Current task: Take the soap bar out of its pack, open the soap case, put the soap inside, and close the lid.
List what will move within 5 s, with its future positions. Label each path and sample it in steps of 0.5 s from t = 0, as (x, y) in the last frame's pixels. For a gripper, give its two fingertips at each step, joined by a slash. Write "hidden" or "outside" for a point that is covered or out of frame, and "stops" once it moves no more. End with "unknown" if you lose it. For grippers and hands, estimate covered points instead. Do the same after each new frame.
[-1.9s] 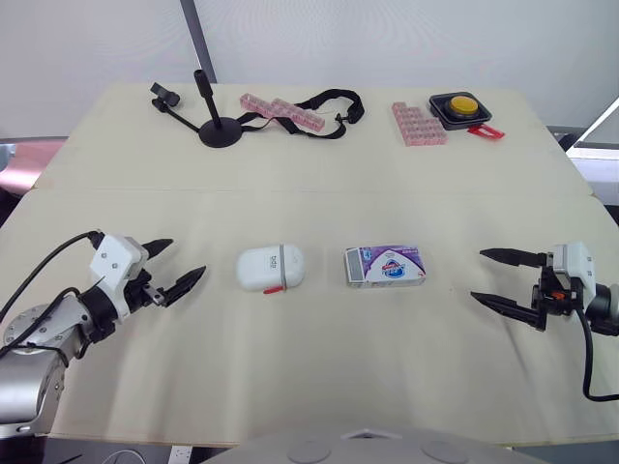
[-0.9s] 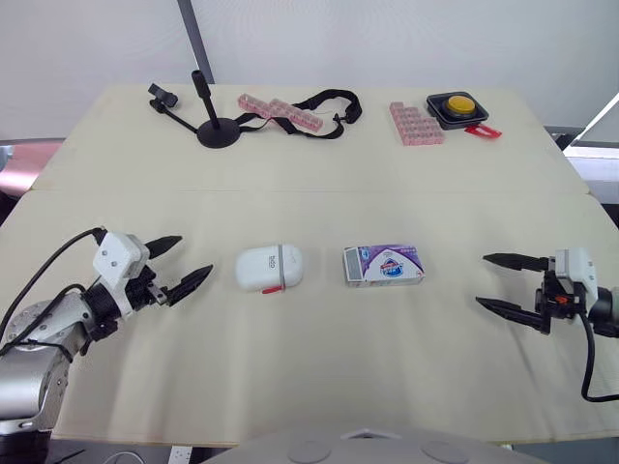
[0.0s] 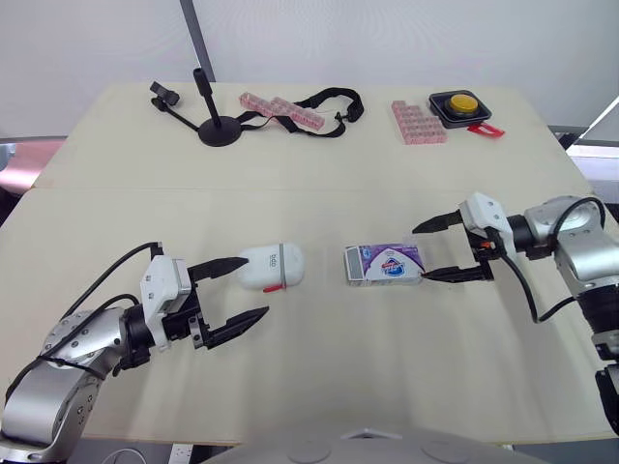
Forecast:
purple and white soap carton: (384, 266) (384, 266) (384, 266) (383, 264) (382, 263) (390, 257) (401, 249) (402, 241) (409, 238) (413, 234) (404, 233)
left gripper: (249, 260)/(269, 307) (253, 278)/(271, 331) (258, 306)/(278, 363) (262, 310)/(282, 369) (265, 310)/(284, 368) (270, 309)/(289, 368) (276, 308)/(295, 367) (278, 303)/(298, 361) (282, 299)/(303, 357) stops
right gripper: (412, 232)/(421, 276) (404, 234)/(413, 278) (403, 240)/(412, 283) (404, 242)/(409, 280) (407, 241)/(409, 276) (414, 233)/(418, 267) (425, 222)/(432, 256) (426, 213)/(434, 247) (430, 208)/(441, 241) (432, 203)/(445, 236) (426, 201)/(437, 236)

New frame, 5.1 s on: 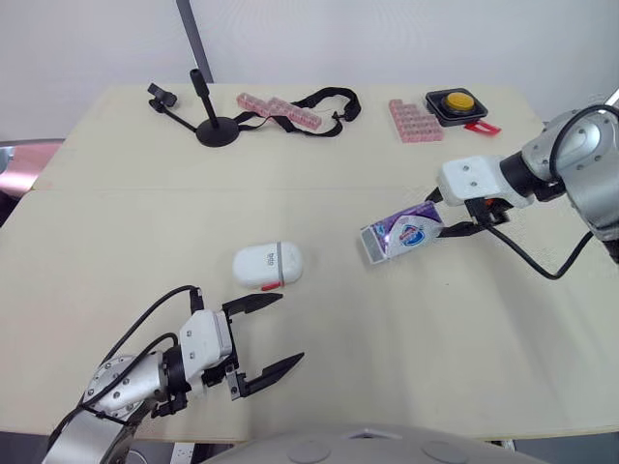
purple and white soap carton: (402, 233) (409, 237) (412, 242) (462, 195) (501, 185) (507, 189) (505, 193) (505, 194) (505, 194) (508, 195) (513, 196)
left gripper: (283, 295)/(305, 353) (283, 297)/(304, 355) (279, 308)/(298, 366) (277, 306)/(296, 364) (274, 303)/(294, 359) (274, 294)/(295, 349) (276, 284)/(297, 338) (258, 275)/(282, 321) (233, 250)/(256, 292) (233, 239)/(250, 281) (251, 244)/(261, 287)
right gripper: (425, 201)/(435, 236) (436, 210)/(442, 246) (439, 215)/(446, 250) (493, 195)/(479, 214) (523, 194)/(501, 205) (532, 171)/(502, 185) (538, 141)/(499, 161) (441, 216)/(437, 259) (389, 256)/(402, 310) (386, 255)/(398, 309) (385, 255)/(395, 308)

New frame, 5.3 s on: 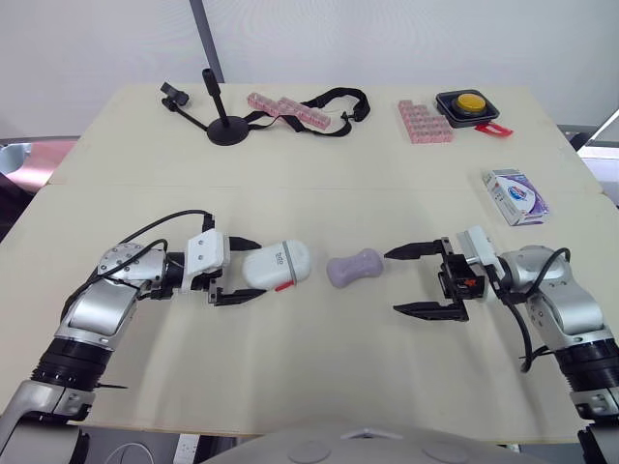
purple and white soap carton: (516, 197) (516, 197) (516, 197) (516, 197) (516, 197) (522, 199) (528, 201) stops
white soap case body: (269, 267) (269, 265) (270, 262) (270, 260) (268, 259) (278, 248) (301, 247) (309, 252) stops
white soap case lid: (300, 260) (301, 259) (301, 256) (301, 254) (298, 253) (312, 242) (339, 244) (348, 249) (348, 248) (353, 248) (368, 248)
left gripper: (262, 246)/(267, 290) (264, 246)/(270, 287) (265, 244)/(272, 284) (265, 243)/(272, 282) (263, 242)/(270, 281) (273, 228)/(281, 271) (297, 222)/(303, 272) (306, 226)/(311, 277) stops
right gripper: (384, 255)/(393, 307) (383, 255)/(393, 306) (383, 255)/(393, 306) (385, 255)/(393, 305) (409, 247)/(411, 295) (402, 232)/(400, 266) (366, 227)/(360, 244) (355, 234)/(345, 249) (353, 236)/(343, 250) (357, 238)/(348, 251) (372, 239)/(364, 250)

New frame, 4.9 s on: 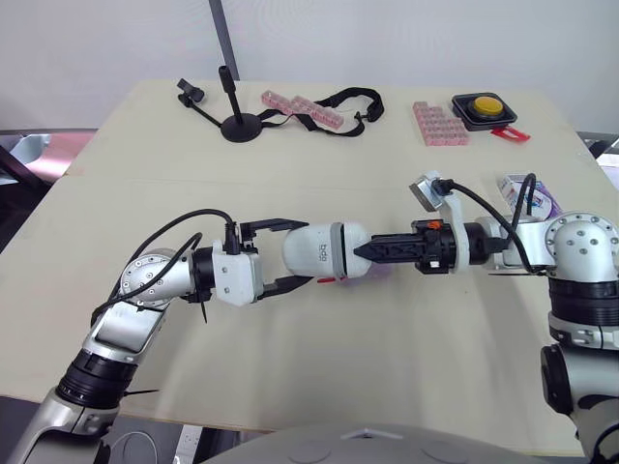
purple and white soap carton: (531, 202) (535, 204) (531, 202) (527, 200) (525, 199) (525, 199) (524, 199) (519, 198) (515, 197) stops
white soap case body: (311, 250) (313, 253) (314, 253) (314, 252) (314, 252) (310, 250) (299, 251) (286, 266) (273, 280) (266, 292) (257, 295)
white soap case lid: (357, 249) (411, 245) (437, 248) (463, 250) (479, 253) (480, 253) (481, 253) (478, 251) stops
grey ribbed soap tray: hidden (324, 252) (324, 252) (324, 252) (324, 251) (319, 249) (307, 251) (295, 266) (283, 281) (276, 293) (278, 299)
left gripper: (309, 223)/(314, 276) (308, 227)/(312, 279) (308, 228)/(313, 279) (308, 228)/(314, 279) (307, 228)/(314, 278) (302, 227)/(311, 276) (291, 230)/(299, 277) (281, 244)/(284, 290) (272, 257)/(268, 303) (266, 268)/(257, 314) (258, 271)/(247, 317)
right gripper: (362, 240)/(353, 251) (414, 238)/(407, 245) (442, 239)/(435, 252) (470, 241)/(464, 259) (484, 237)/(478, 267) (471, 217)/(466, 257) (449, 209)/(443, 247) (428, 238)/(423, 282) (406, 267)/(402, 317) (399, 284)/(396, 337) (400, 287)/(397, 340)

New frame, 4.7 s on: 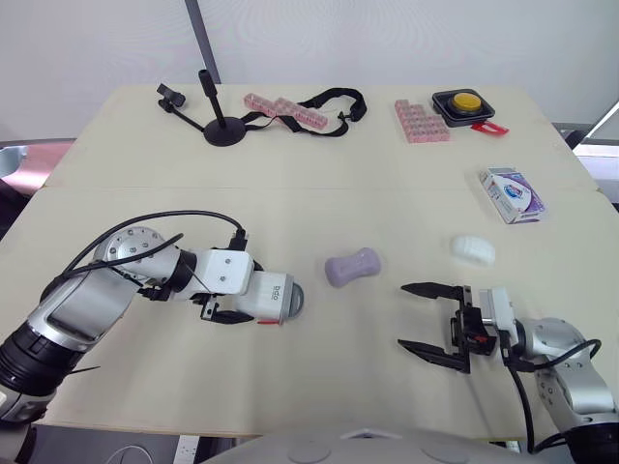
purple soap bar: (353, 267) (352, 267) (352, 267) (351, 267) (351, 267) (349, 268) (348, 269) (346, 271) (346, 271) (346, 271) (330, 267)
white soap case body: (264, 296) (253, 294) (241, 293) (232, 292) (230, 295) (228, 296) (226, 298) stops
grey ribbed soap tray: (275, 298) (281, 300) (287, 302) (292, 304) (292, 304) (290, 305) stops
left gripper: (265, 273)/(254, 318) (254, 270)/(242, 316) (242, 268)/(229, 315) (233, 266)/(219, 314) (235, 266)/(221, 316) (233, 292)/(233, 344) (232, 318)/(245, 372) (230, 344)/(257, 400) (216, 324)/(235, 381) (212, 323)/(227, 382) (206, 326)/(222, 383)
right gripper: (400, 287)/(398, 340) (399, 287)/(396, 341) (398, 288)/(395, 341) (398, 288)/(395, 341) (399, 288)/(397, 342) (383, 271)/(384, 322) (367, 253)/(372, 302) (350, 236)/(360, 282) (334, 255)/(346, 299) (333, 248)/(343, 290) (318, 253)/(325, 284)

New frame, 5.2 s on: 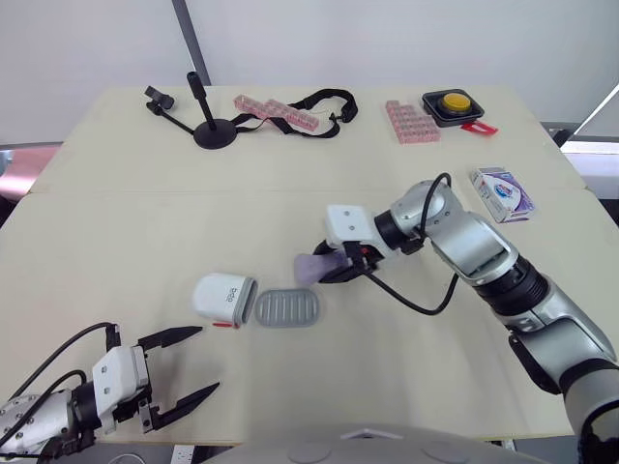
purple soap bar: (323, 266) (295, 285) (283, 306) (284, 304) stops
white soap case body: (224, 300) (227, 294) (231, 288) (231, 288) (233, 287) (233, 287) (233, 287) (233, 287) (233, 287) (225, 296) (222, 306)
left gripper: (203, 328)/(221, 383) (208, 307)/(225, 360) (211, 296)/(228, 346) (215, 295)/(232, 345) (213, 294)/(231, 346) (208, 283)/(224, 334) (205, 257)/(212, 309) (225, 252)/(218, 306) (235, 257)/(222, 307) (233, 269)/(217, 318) (232, 280)/(214, 334)
right gripper: (312, 255)/(318, 282) (292, 270)/(294, 299) (282, 293)/(282, 323) (280, 290)/(279, 321) (295, 265)/(296, 310) (325, 268)/(333, 323) (348, 272)/(355, 330) (369, 294)/(376, 353) (377, 295)/(382, 352) stops

